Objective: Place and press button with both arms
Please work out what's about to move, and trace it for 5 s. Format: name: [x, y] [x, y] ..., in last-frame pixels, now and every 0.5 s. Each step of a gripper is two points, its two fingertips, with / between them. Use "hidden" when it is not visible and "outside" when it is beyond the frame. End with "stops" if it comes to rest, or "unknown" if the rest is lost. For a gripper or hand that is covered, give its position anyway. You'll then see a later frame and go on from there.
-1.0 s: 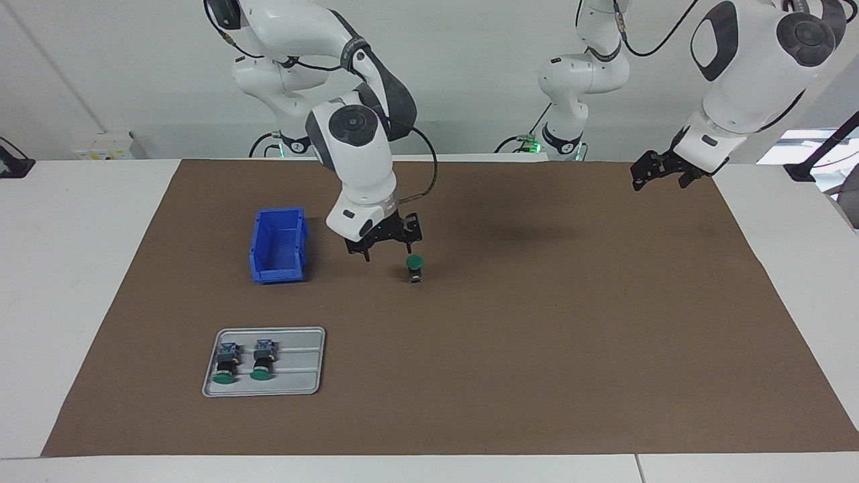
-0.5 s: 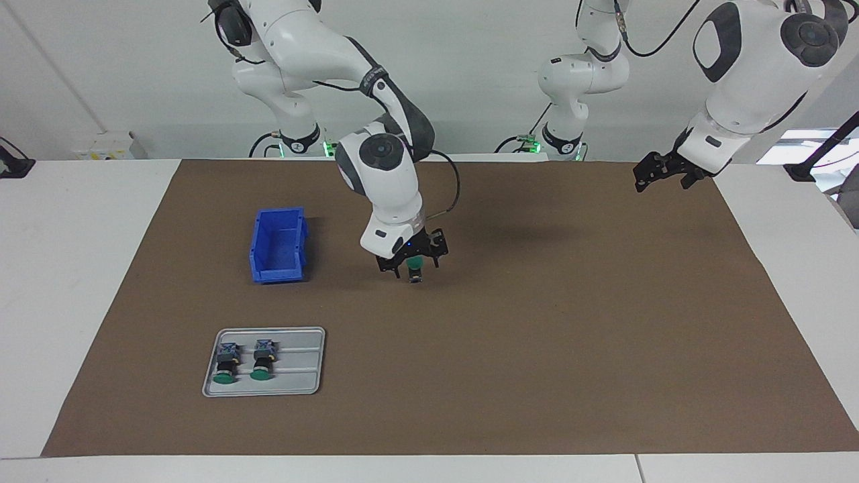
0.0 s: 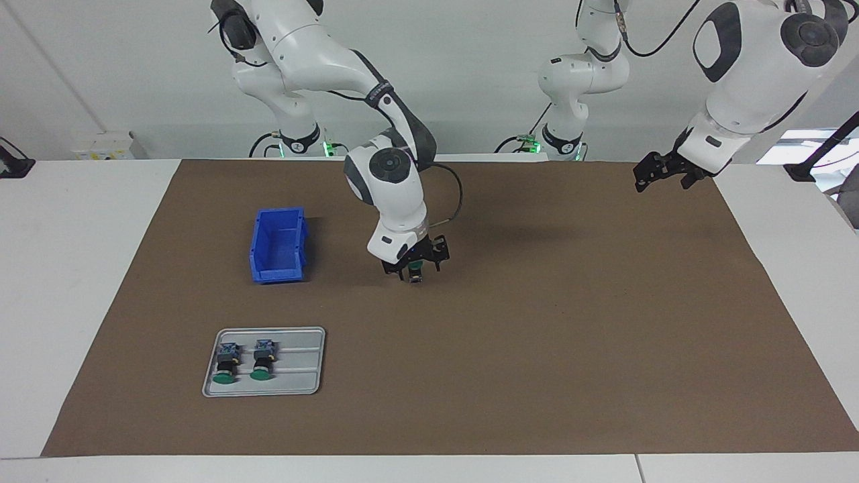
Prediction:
green push button: [415, 268] [415, 268] [415, 268] [413, 270] [412, 269] [408, 268] [368, 257] [311, 241] [282, 240] [268, 244] [278, 248]
robot's right gripper: [402, 277]/[435, 270] [402, 272]/[433, 265] [399, 269]/[425, 264] [397, 270]/[421, 266] [399, 271]/[420, 267] [403, 271]/[417, 268] [363, 262]/[379, 261] [300, 239]/[316, 241] [257, 232]/[269, 241] [252, 237]/[260, 248] [283, 238]/[289, 250]

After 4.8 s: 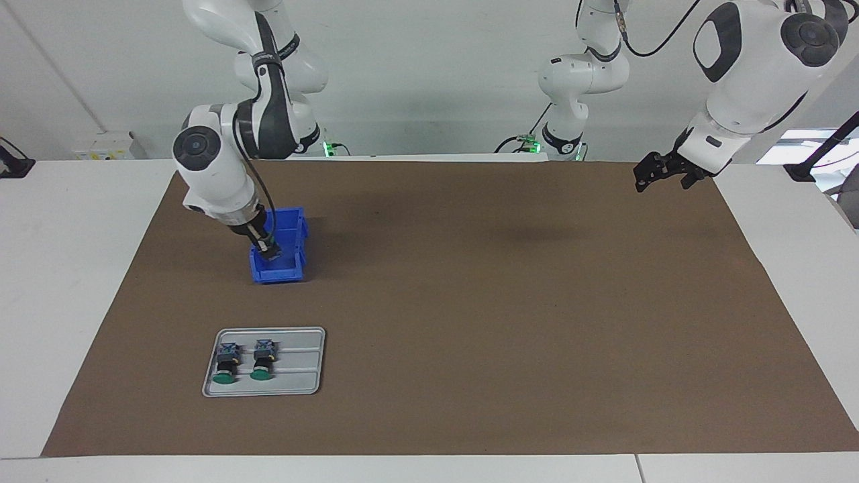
green push button: [270, 250] [288, 245] [281, 242] [283, 239] [285, 242] [286, 244] stops
robot's right gripper: [264, 240]/[270, 252] [282, 237]/[287, 249] [275, 234]/[280, 246] [277, 231]/[283, 243] [278, 232]/[283, 244] [274, 230]/[281, 245] [272, 226]/[282, 247] [256, 213]/[274, 235] [233, 200]/[269, 215] [217, 170]/[261, 176] [175, 163]/[222, 166]

